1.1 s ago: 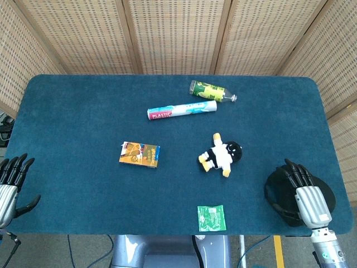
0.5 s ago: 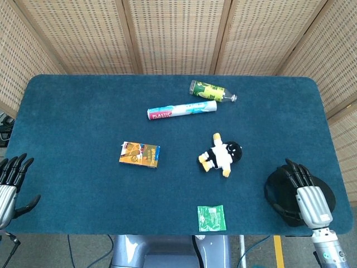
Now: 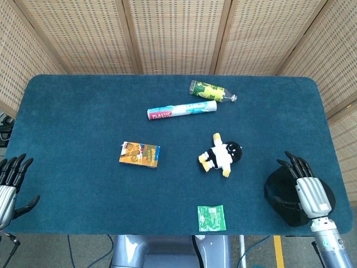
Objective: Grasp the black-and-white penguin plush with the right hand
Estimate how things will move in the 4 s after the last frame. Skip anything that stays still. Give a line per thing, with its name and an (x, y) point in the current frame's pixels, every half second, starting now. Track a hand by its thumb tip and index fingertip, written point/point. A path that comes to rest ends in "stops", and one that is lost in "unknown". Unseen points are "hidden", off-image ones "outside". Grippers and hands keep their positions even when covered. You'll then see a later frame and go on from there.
right robot hand: (274, 198)/(278, 161) (274, 190)/(263, 151) (250, 185)/(240, 159) (234, 181)/(224, 163) (230, 180)/(220, 164) (229, 179)/(219, 163) (229, 177)/(220, 163) (230, 177)/(221, 163) (227, 175)/(220, 164)

